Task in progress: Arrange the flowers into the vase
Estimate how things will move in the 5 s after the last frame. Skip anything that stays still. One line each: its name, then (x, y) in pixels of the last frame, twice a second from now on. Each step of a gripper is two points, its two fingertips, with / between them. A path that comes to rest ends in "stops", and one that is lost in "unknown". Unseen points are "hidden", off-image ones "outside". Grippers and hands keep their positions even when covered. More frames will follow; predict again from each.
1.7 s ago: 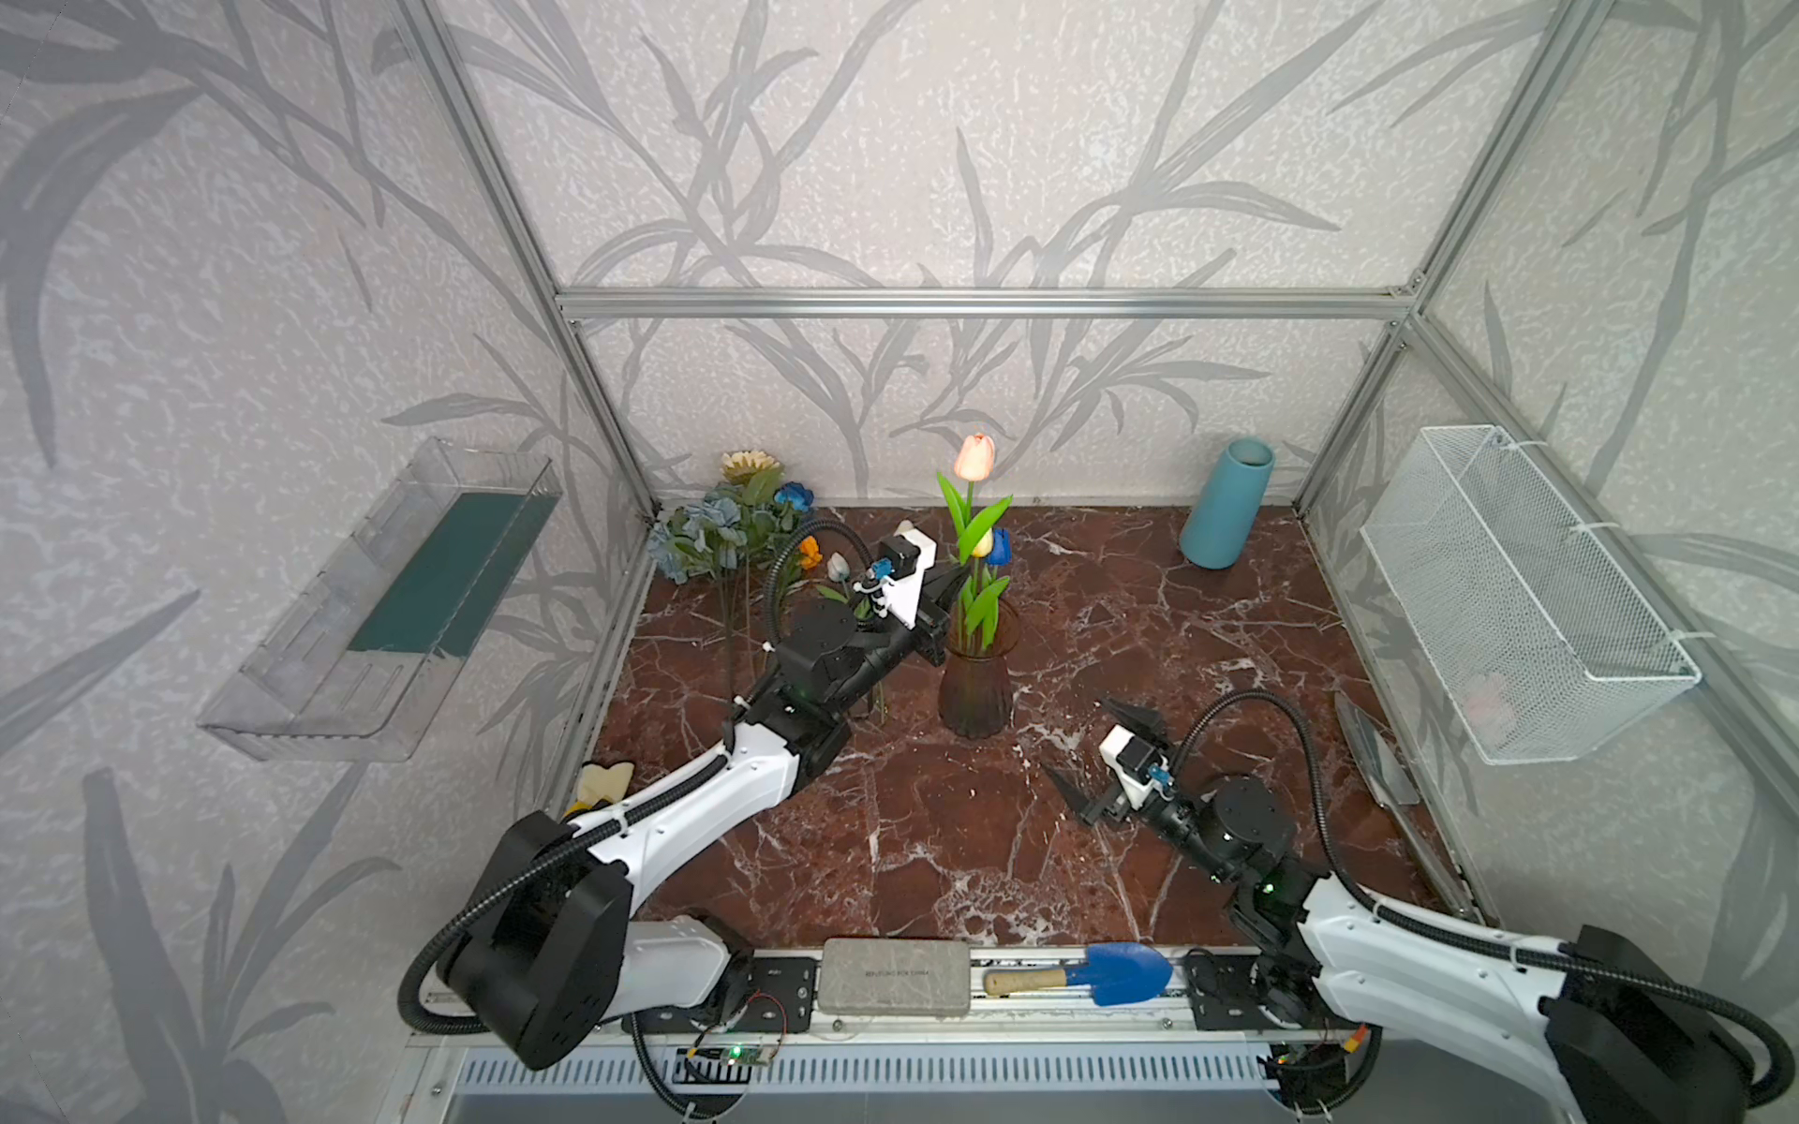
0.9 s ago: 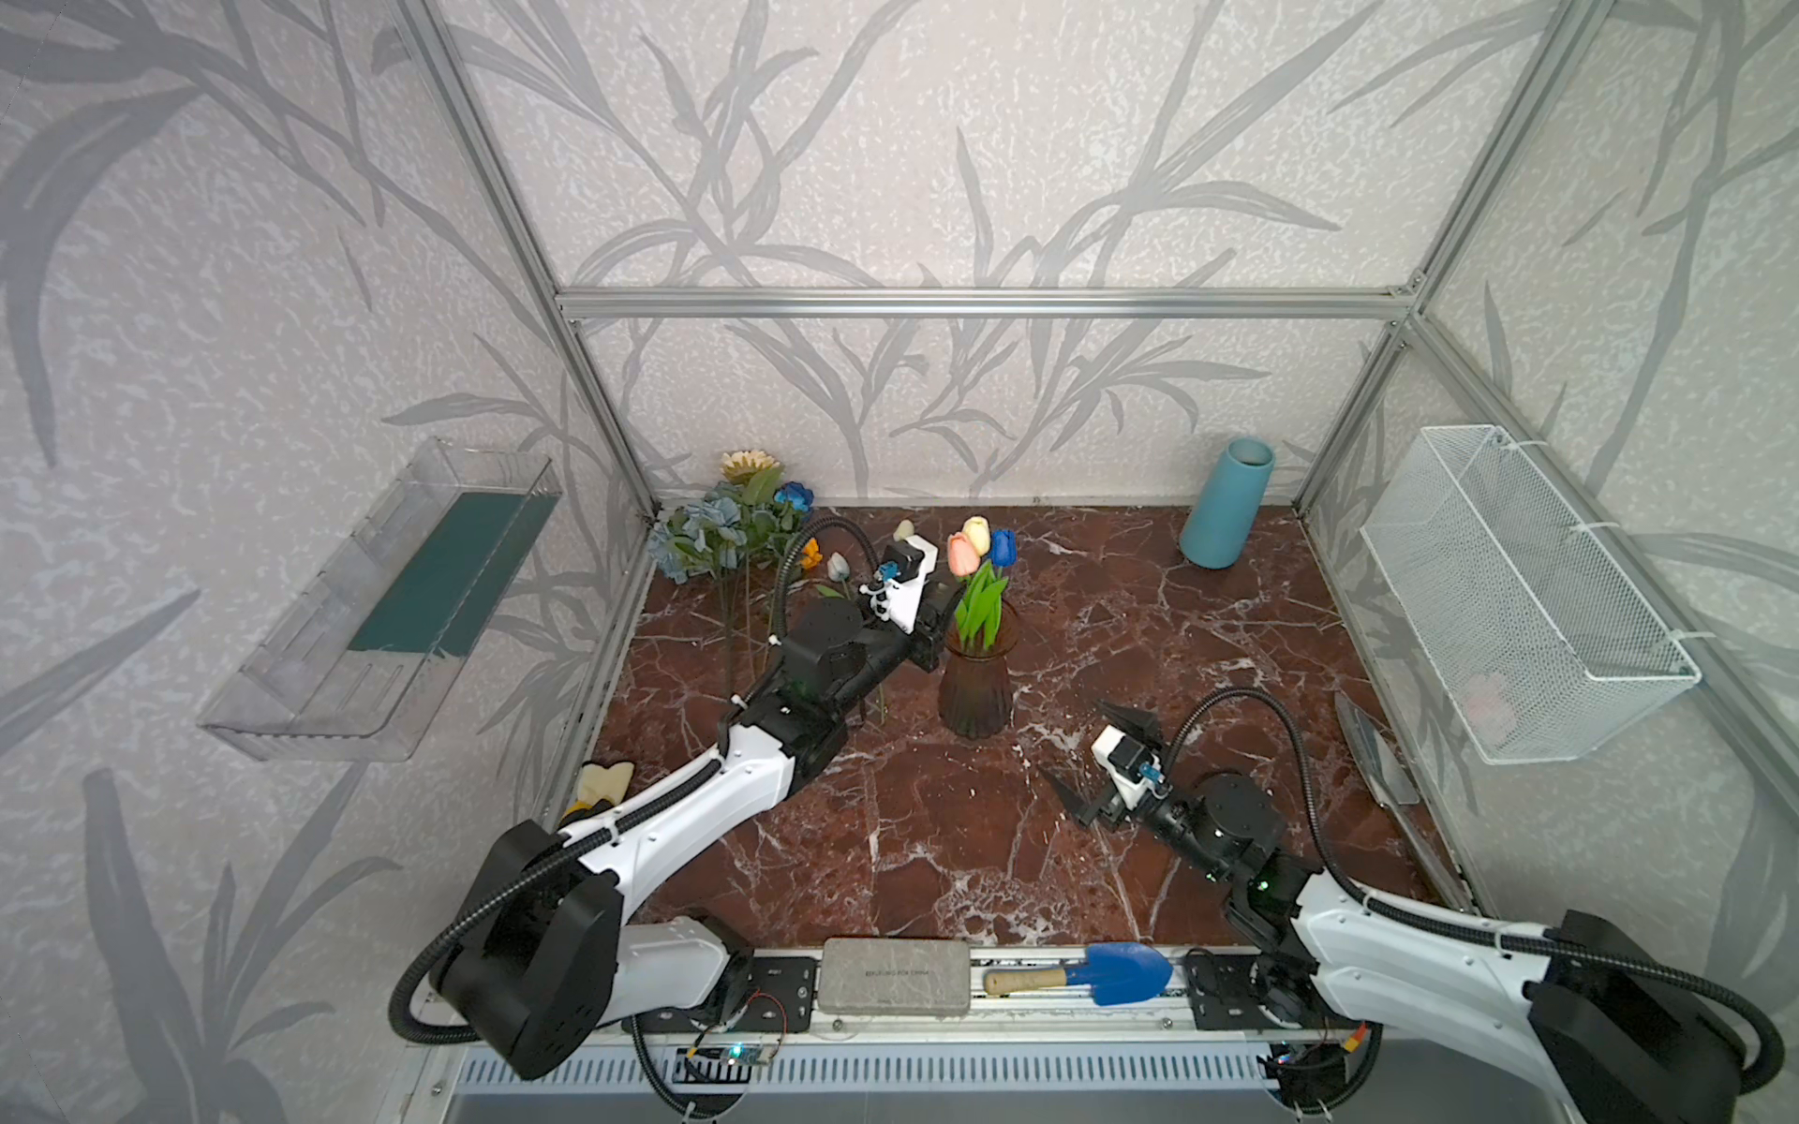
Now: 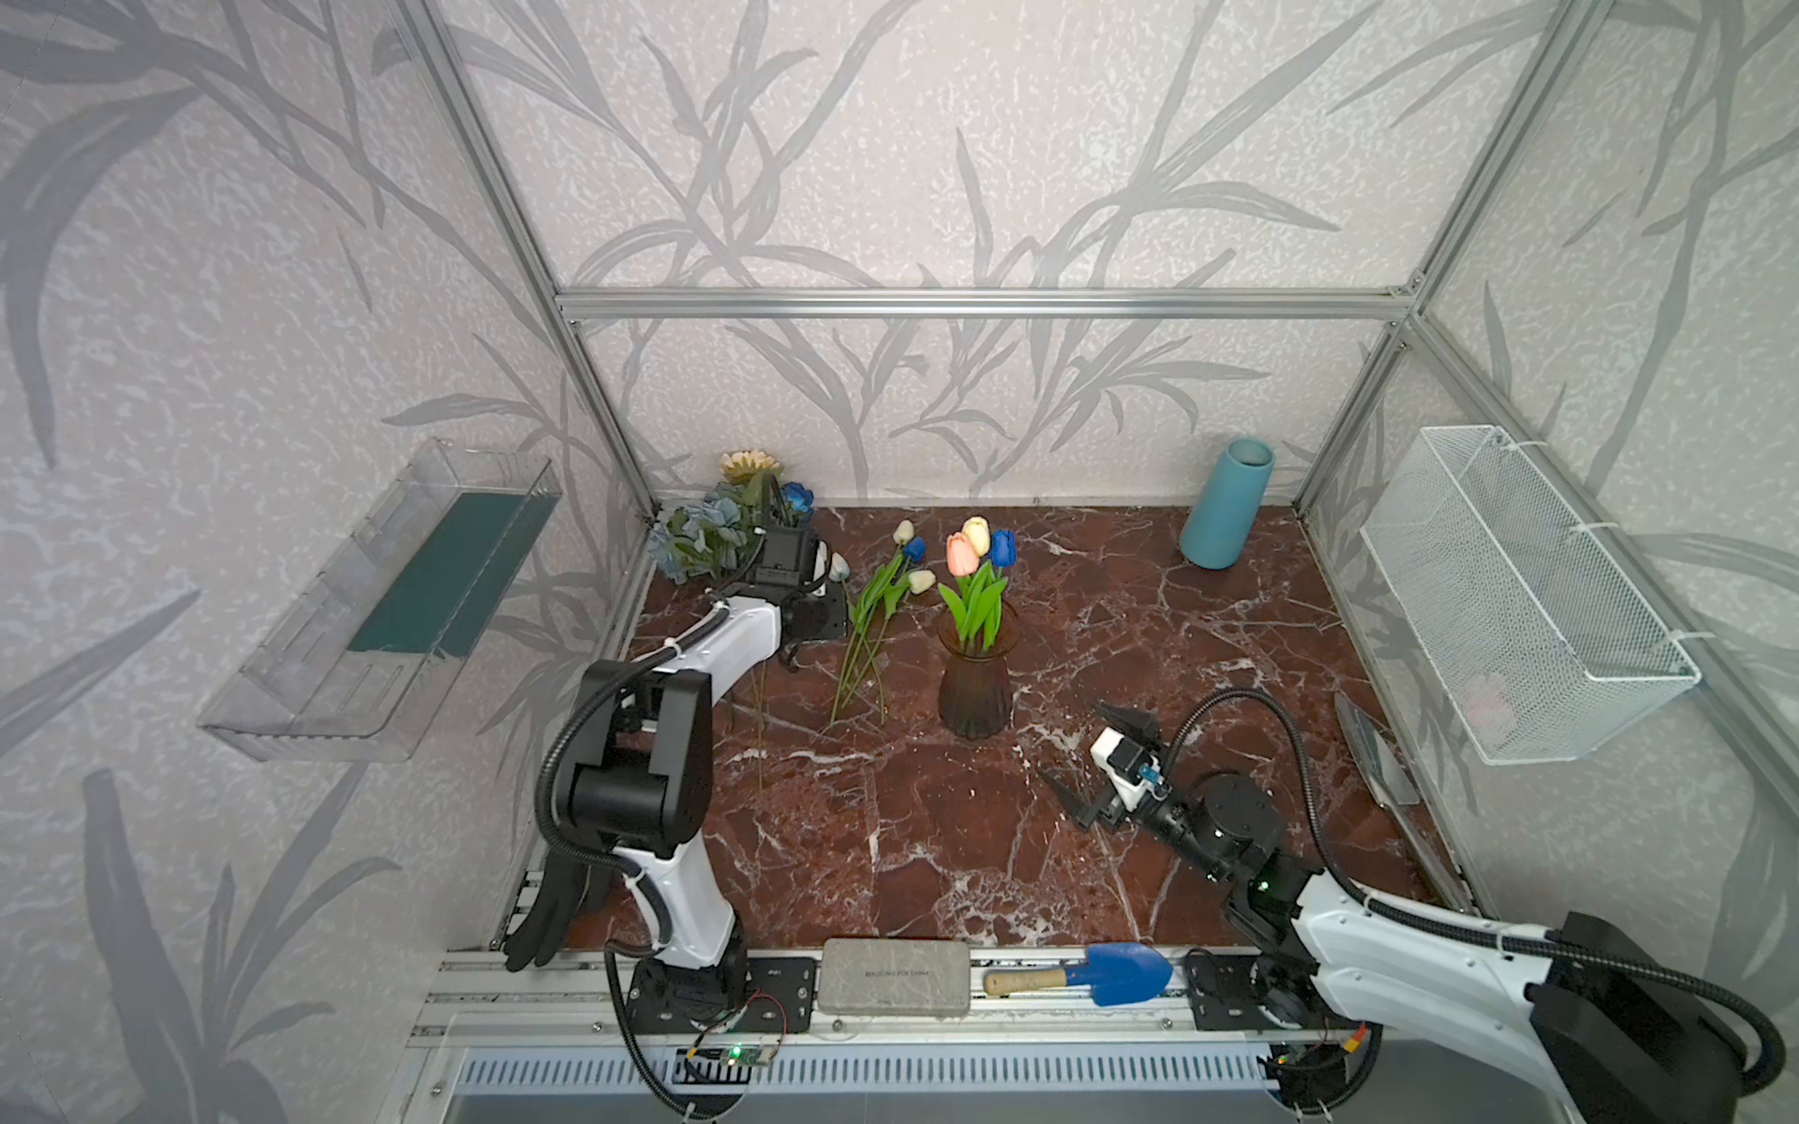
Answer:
cream tulip: (880, 629) (880, 629) (878, 625) (874, 618) (883, 583) (892, 548) (912, 520) (974, 524) (1020, 553) (1023, 615) (1015, 607)
robot's left gripper: (822, 615)/(843, 613) (844, 631)/(862, 631) (853, 634)/(859, 634) (857, 634)/(857, 634) (860, 579)/(860, 579) (850, 569)/(850, 569) (910, 544)/(910, 544) (975, 546)/(975, 546) (1002, 562)/(1008, 568) (974, 568)/(993, 583) (799, 549)/(827, 549)

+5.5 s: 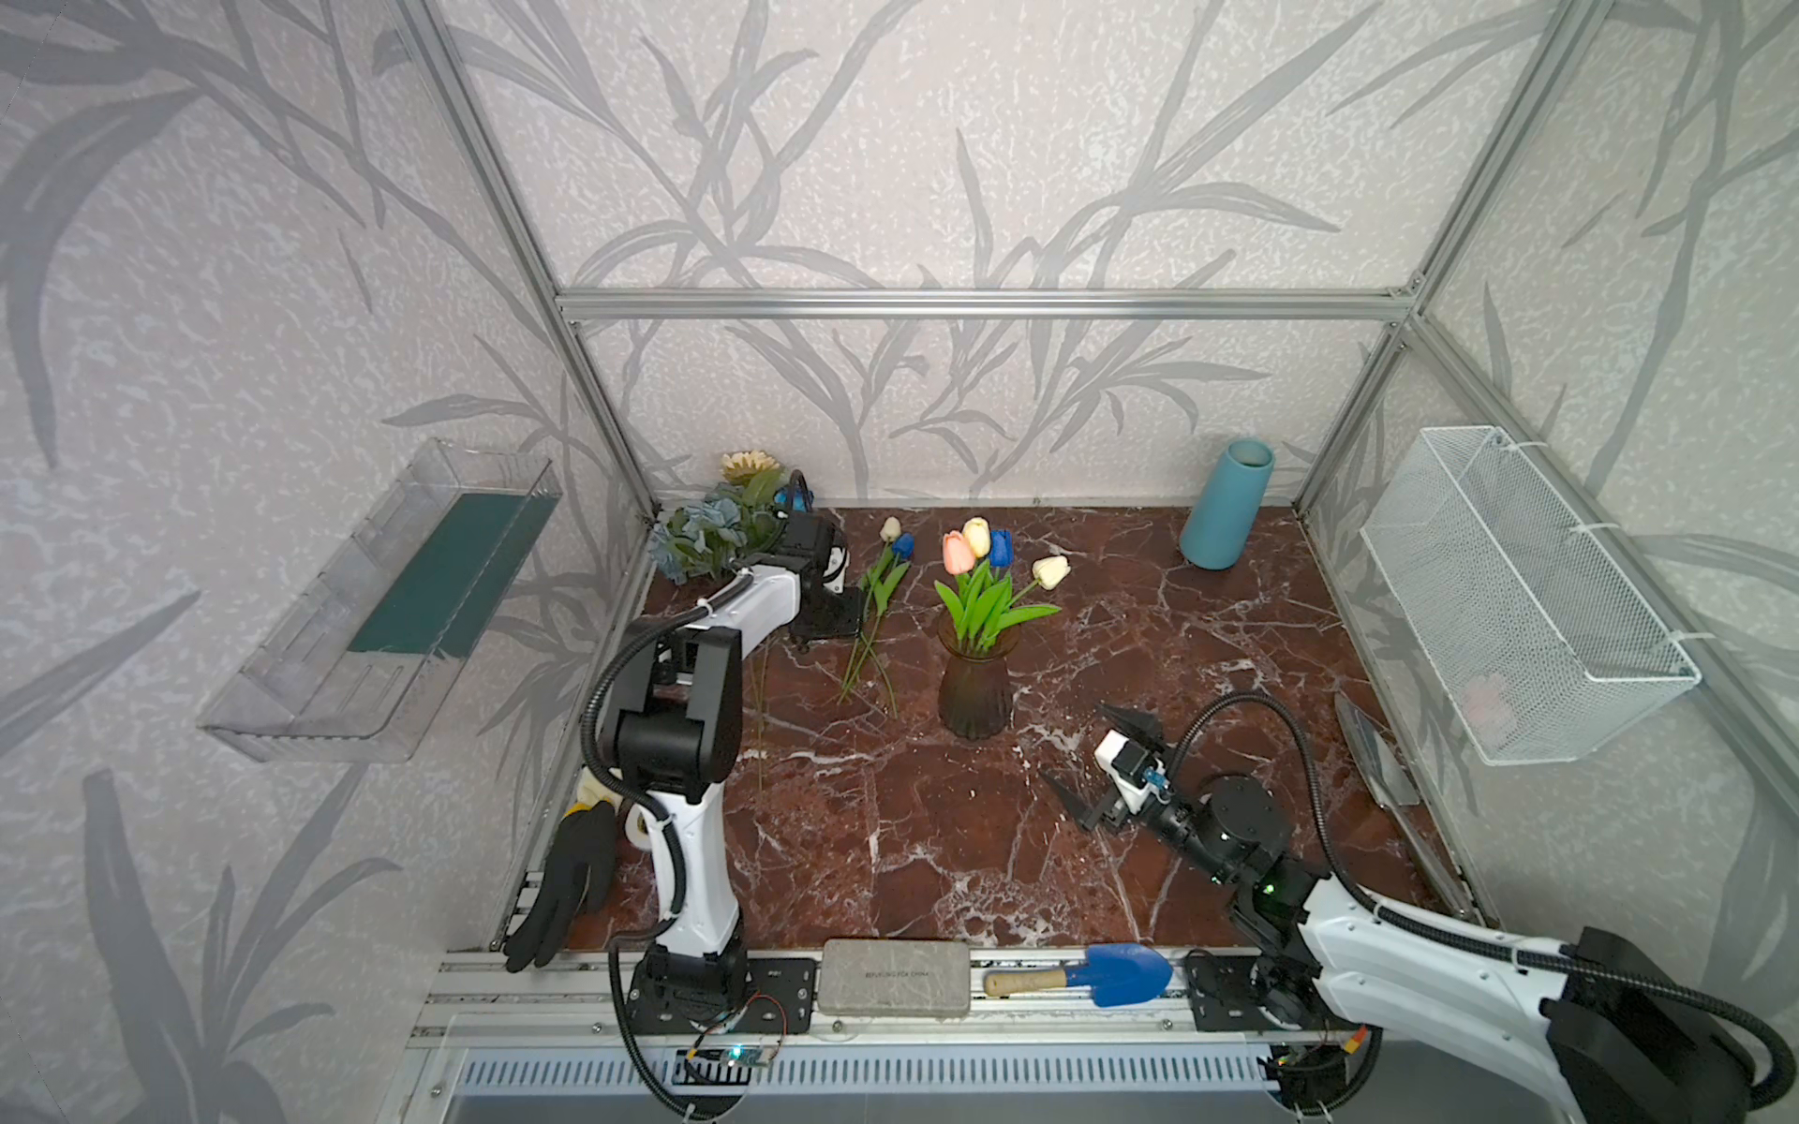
cream tulip: (869, 593) (869, 593) (867, 584) (865, 575) (867, 558) (893, 484) (958, 465) (992, 485) (982, 537) (959, 615) (945, 621)
robot's left gripper: (841, 623)/(865, 622) (860, 632)/(872, 632) (866, 630)/(866, 630) (860, 612)/(860, 612) (854, 601)/(854, 601) (848, 545)/(848, 545) (944, 565)/(944, 565) (976, 576)/(976, 576) (971, 598)/(975, 601) (949, 603)/(961, 614) (841, 589)/(869, 598)

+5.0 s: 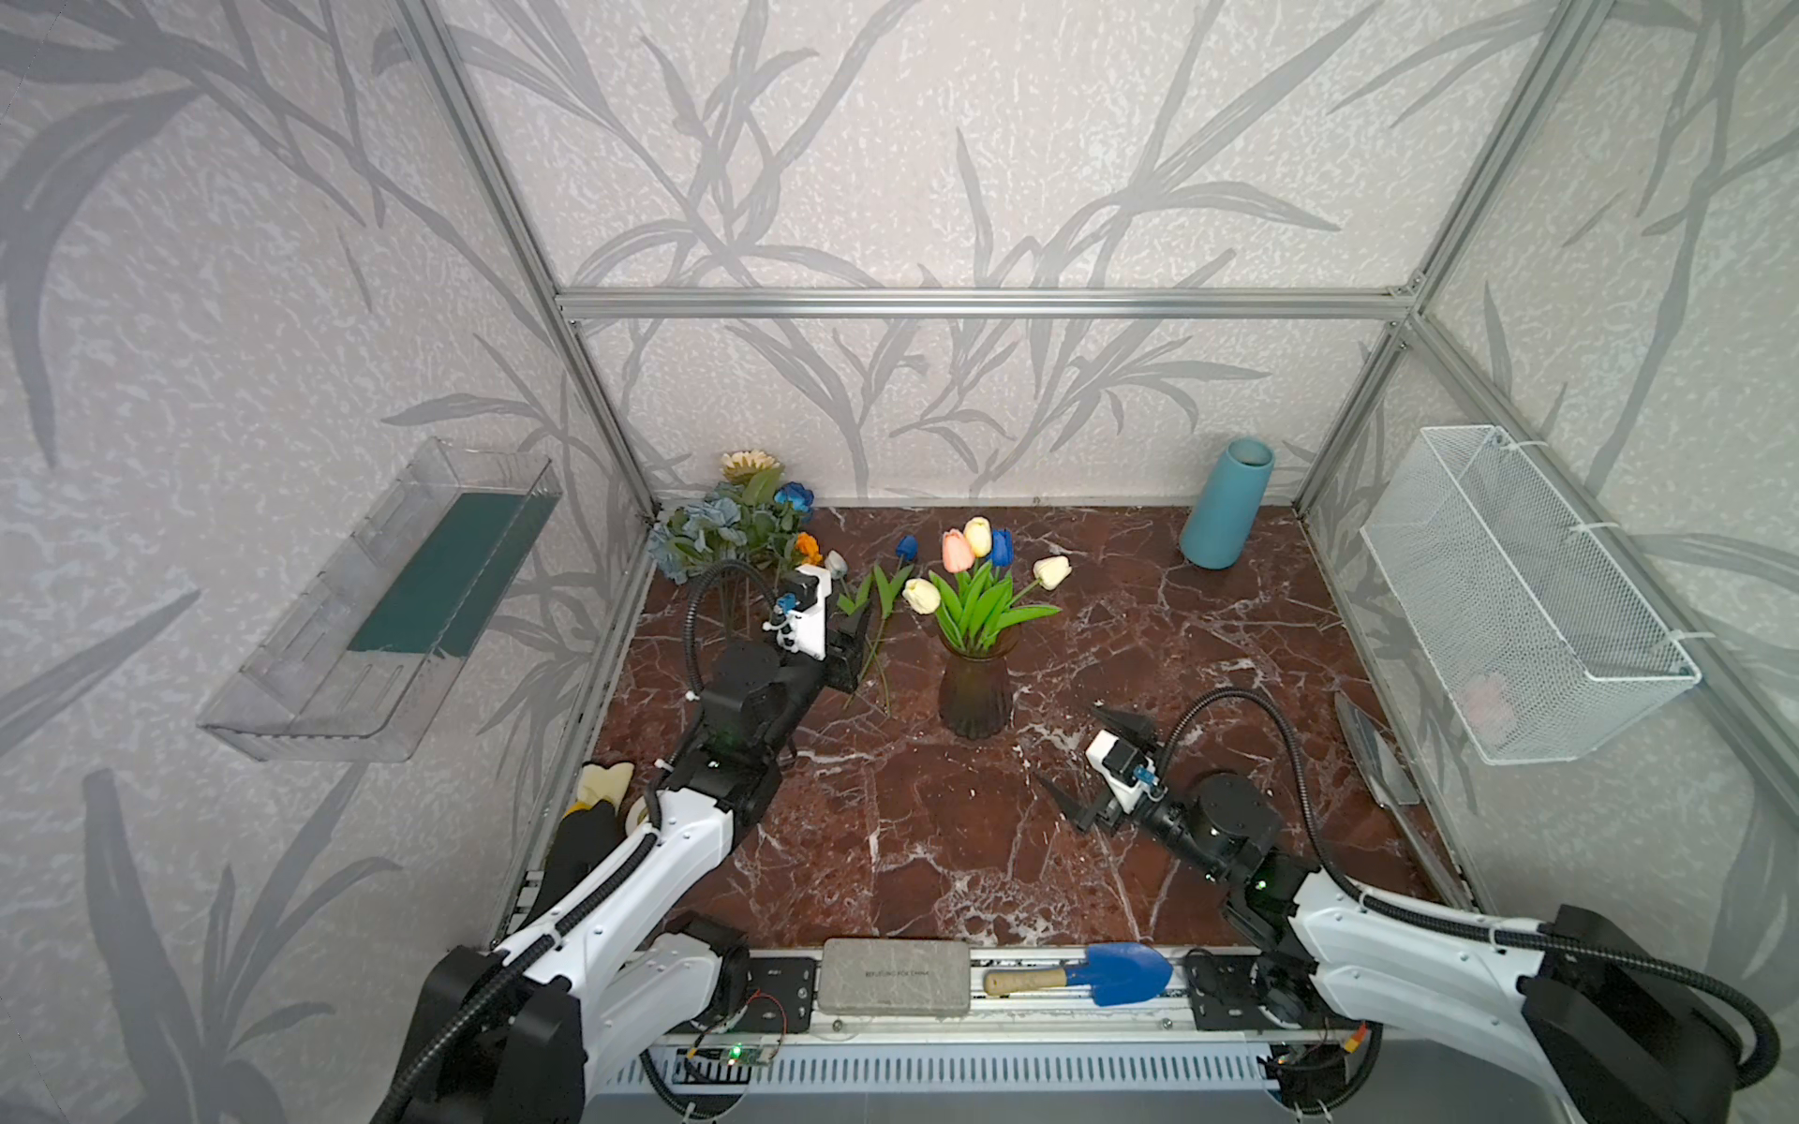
blue tulip: (888, 601) (888, 601) (888, 601) (888, 601) (888, 601) (855, 547) (840, 479) (951, 500) (1001, 497) (1003, 533) (1002, 577)
robot's left gripper: (842, 592)/(871, 602) (855, 597)/(891, 603) (872, 630)/(894, 635) (878, 626)/(896, 631) (887, 627)/(889, 628) (863, 589)/(863, 589) (837, 544)/(837, 544) (950, 558)/(950, 558) (998, 552)/(998, 552) (993, 573)/(995, 574) (965, 570)/(987, 590)

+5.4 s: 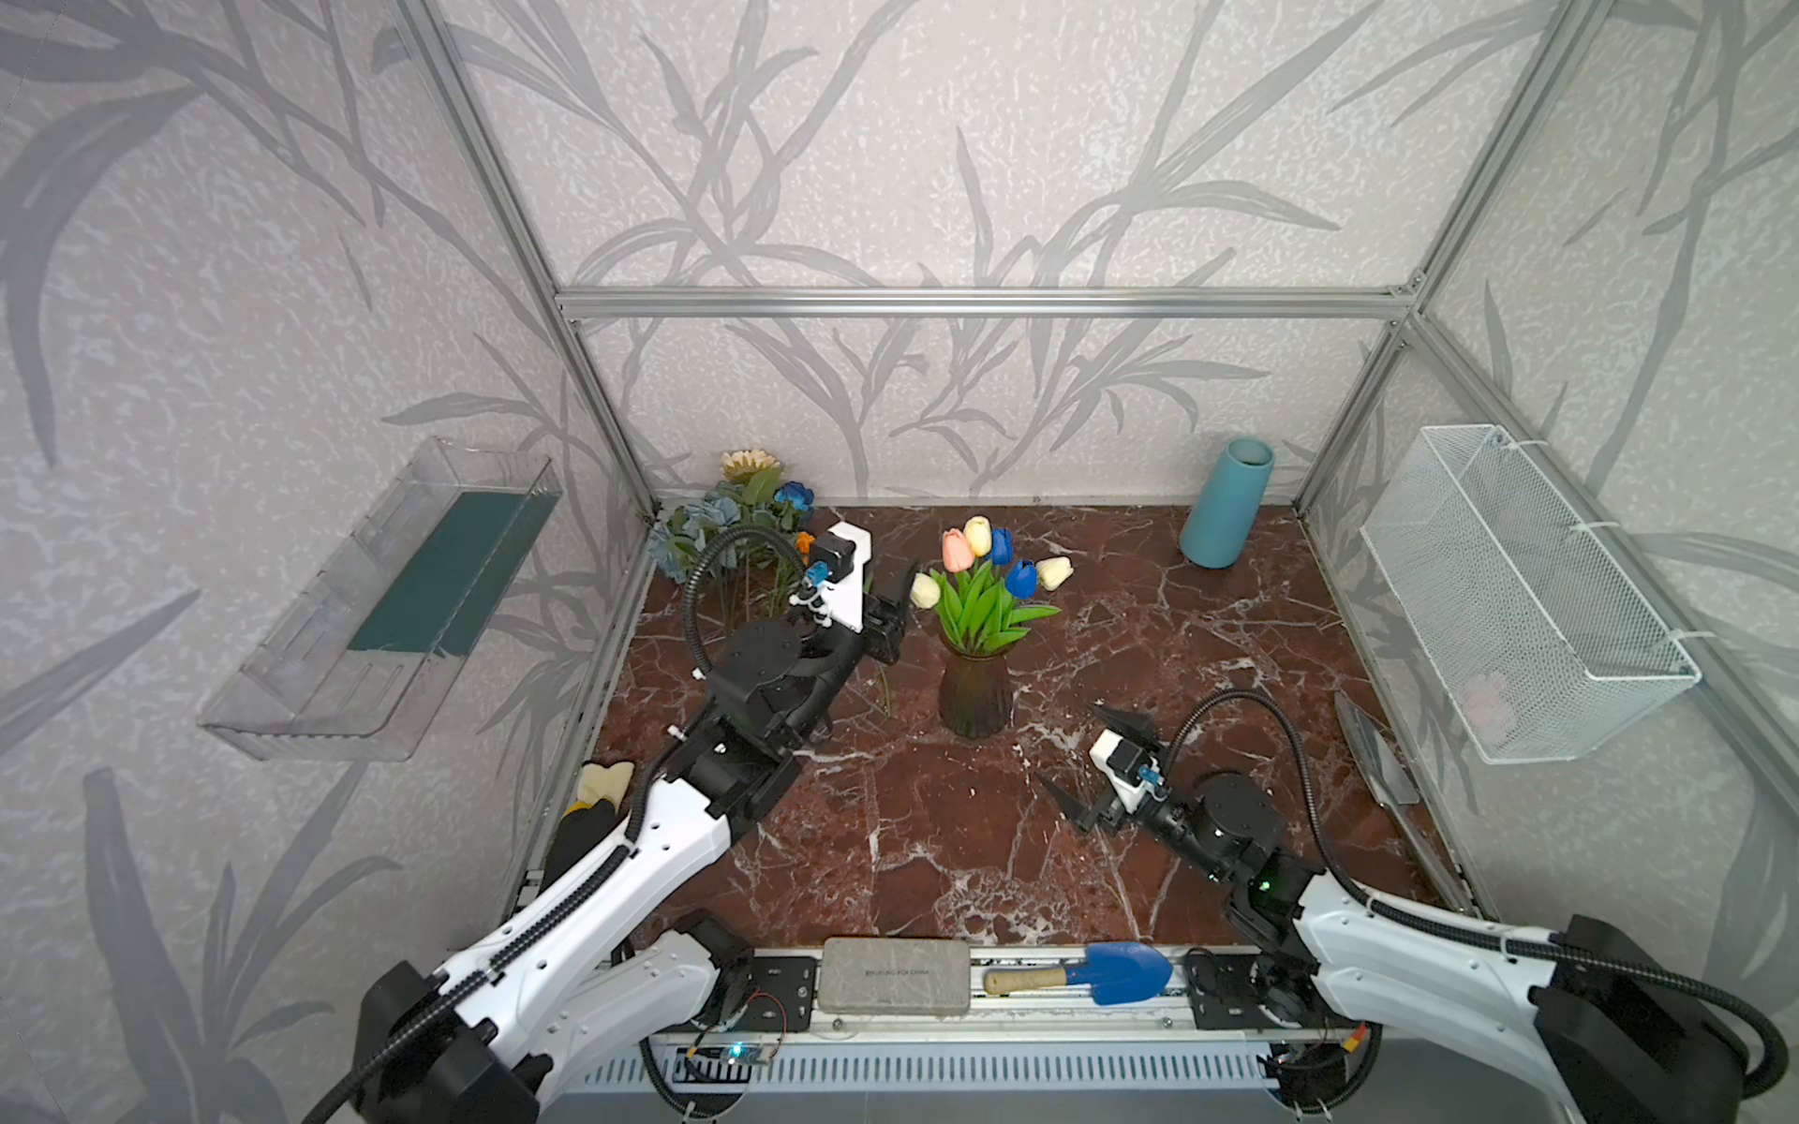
white tulip: (855, 615) (855, 615) (855, 615) (856, 615) (864, 615) (834, 546) (790, 481) (912, 485) (990, 501) (1005, 558) (995, 608)
robot's left gripper: (881, 544)/(914, 558) (796, 603)/(837, 598) (852, 620)/(882, 618) (864, 638)/(879, 636) (877, 634)/(877, 634) (854, 588)/(854, 588) (812, 527)/(812, 527) (921, 547)/(921, 547) (997, 554)/(997, 554) (993, 559)/(998, 563) (972, 565)/(987, 578)

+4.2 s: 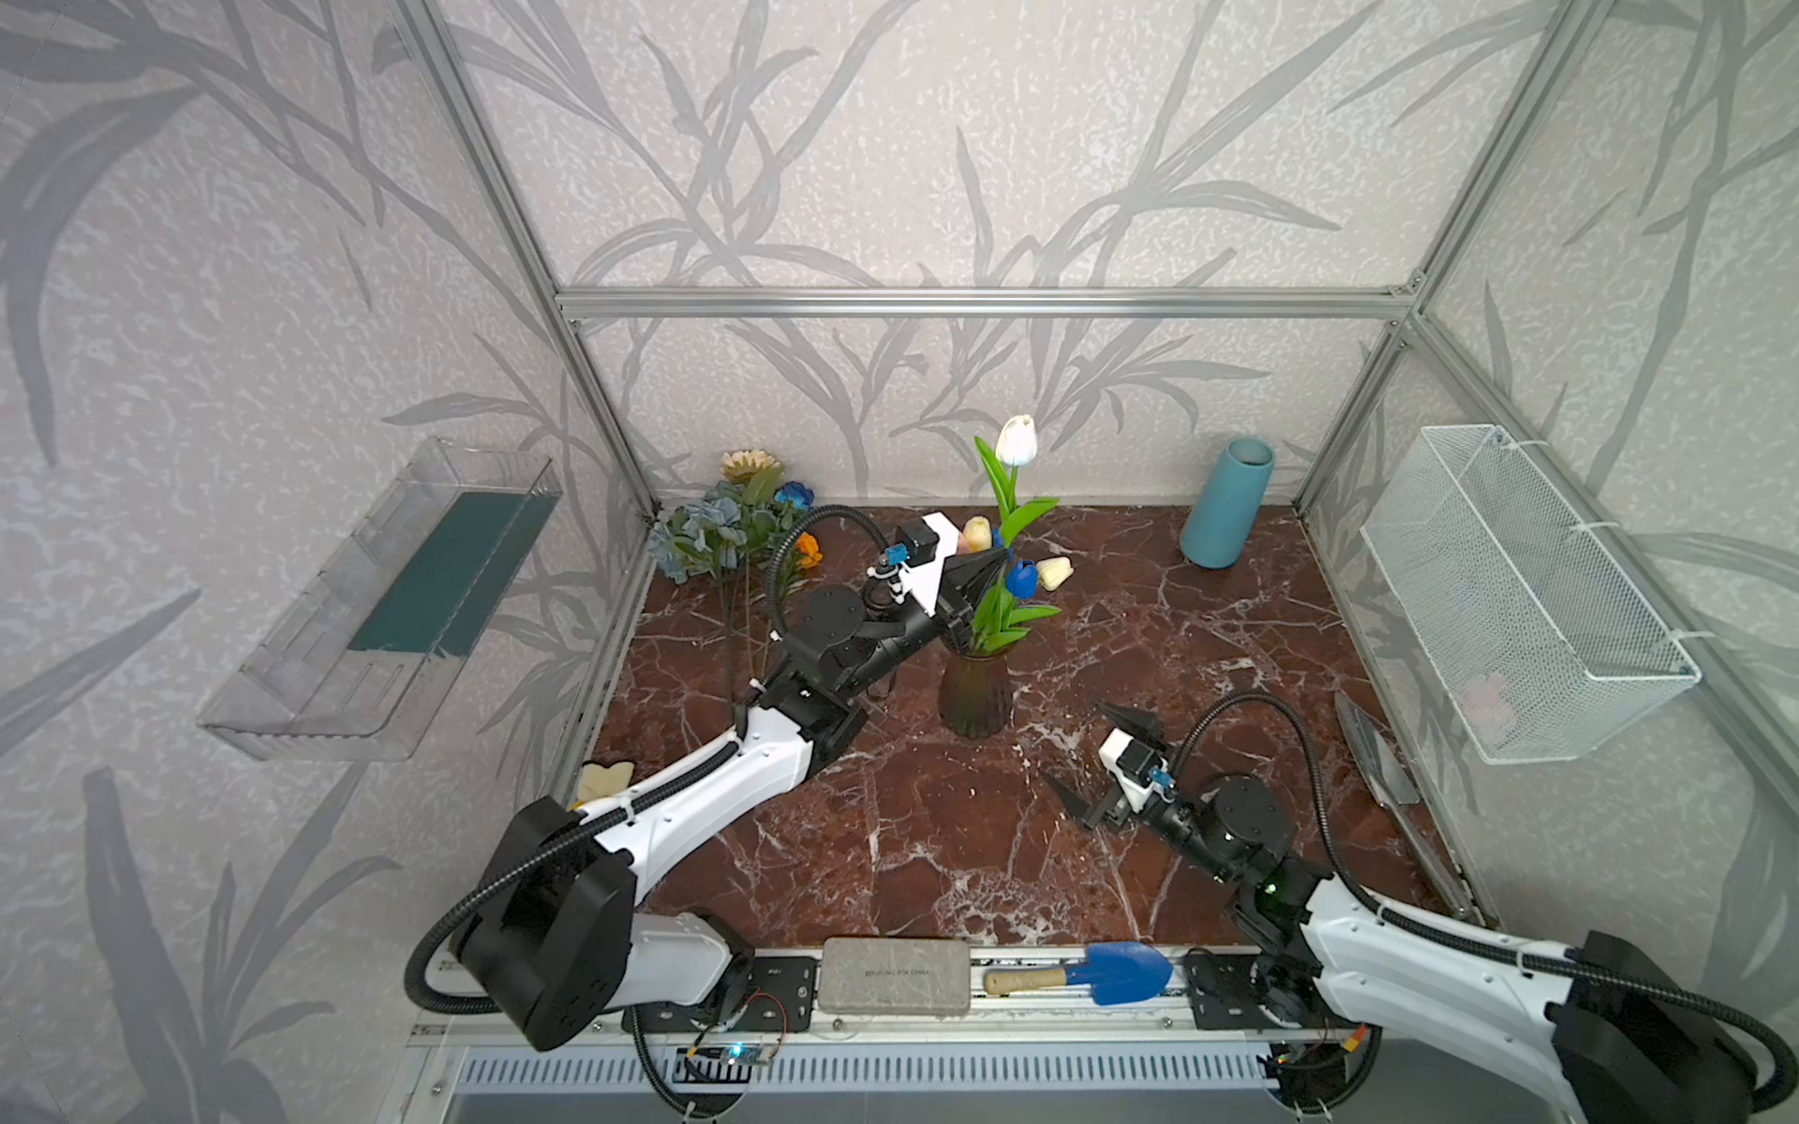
pink tulip: (964, 601) (964, 601) (964, 601) (964, 601) (963, 601) (957, 603) (951, 600) (949, 595) (958, 564) (974, 493) (982, 448)
cream tulip: (1020, 610) (1023, 610) (1022, 610) (1021, 610) (1017, 606) (1013, 604) (1010, 599) (1008, 593) (1015, 565) (1025, 500) (1026, 459)
cream tulip: hidden hidden hidden (944, 615) (944, 616) (941, 620) (937, 618) (935, 614) (944, 583) (960, 507) (968, 459)
blue tulip: (1001, 613) (1007, 613) (1007, 613) (1004, 613) (1003, 610) (998, 610) (993, 606) (991, 601) (998, 570) (1011, 500) (1015, 455)
white tulip: (1009, 506) (1003, 583) (990, 611) (976, 620) (975, 619) (972, 623) (968, 621) (965, 617) (975, 587) (988, 514) (993, 466)
brown glass vase: (973, 691) (973, 691) (973, 691) (973, 691) (973, 691) (971, 691) (971, 686) (972, 678) (980, 649) (987, 579) (988, 531)
robot's left gripper: (1001, 551)/(1001, 551) (988, 560)/(1001, 572) (961, 562)/(984, 583) (894, 583)/(941, 626) (843, 673)/(901, 710) (831, 692)/(894, 728) (809, 700)/(878, 733) stops
robot's right gripper: (1041, 767)/(1089, 703) (1042, 766)/(1089, 702) (1038, 770)/(1084, 706) (978, 709)/(1026, 653) (936, 667)/(987, 621) (944, 652)/(978, 624) (939, 647)/(973, 619) (937, 643)/(971, 614) (949, 628)/(981, 599) (959, 526)/(991, 504) (972, 484)/(1002, 467)

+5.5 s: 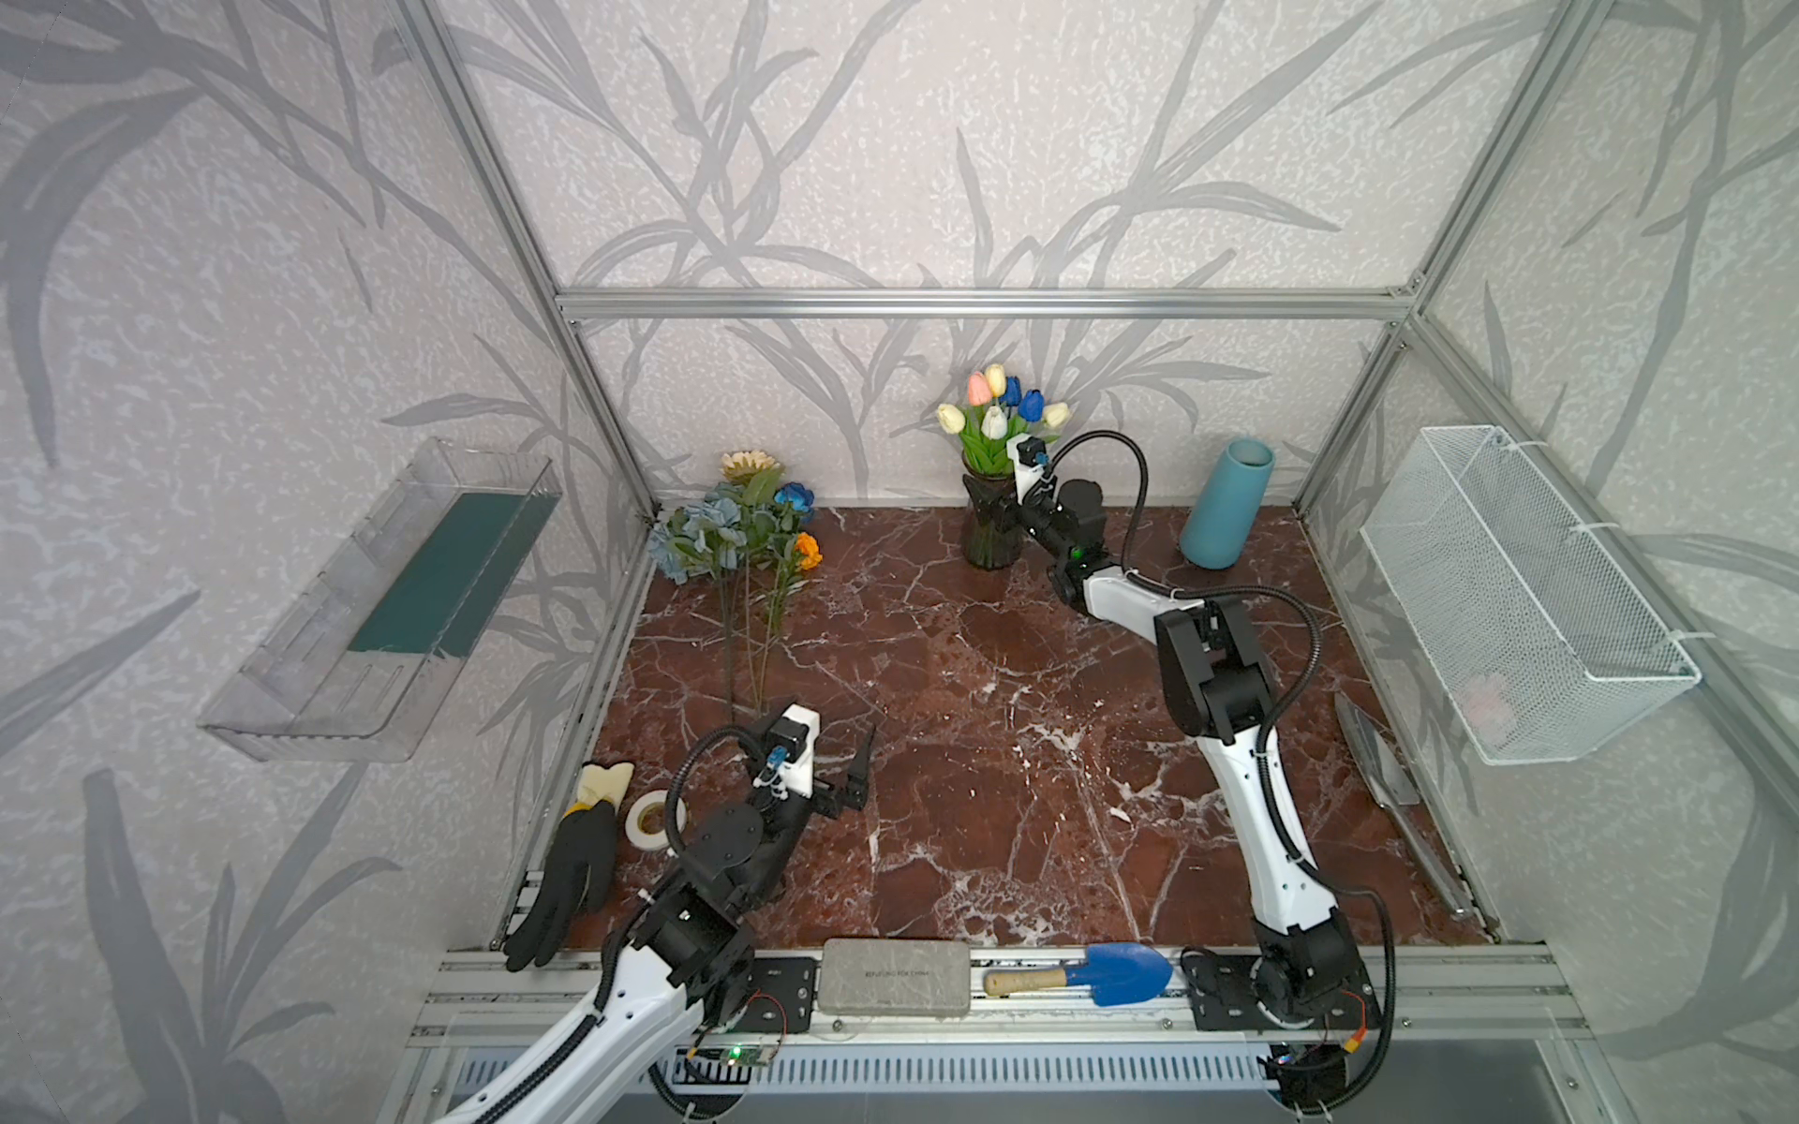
teal vase: (1226, 503) (1226, 503) (1226, 503) (1226, 503) (1226, 503) (1226, 503) (1224, 511) (1185, 550) (1104, 627) (1050, 687) (1015, 722)
robot's left gripper: (804, 699)/(875, 728) (805, 700)/(876, 729) (821, 660)/(893, 691) (901, 603)/(966, 635) (913, 599)/(976, 632) (912, 600)/(975, 634) (907, 598)/(971, 632) (892, 628)/(955, 663) (899, 638)/(959, 679) (904, 638)/(963, 679) (882, 629)/(947, 664)
robot's right gripper: (964, 473)/(1002, 451) (974, 498)/(1020, 470) (1050, 551)/(1102, 528) (1196, 516)/(1257, 519) (1213, 519)/(1275, 524) (1209, 473)/(1269, 474) (1208, 470)/(1257, 469) (1180, 513)/(1229, 507) (1072, 600)/(1114, 572) (1017, 686)/(1049, 643) (986, 722)/(1010, 670)

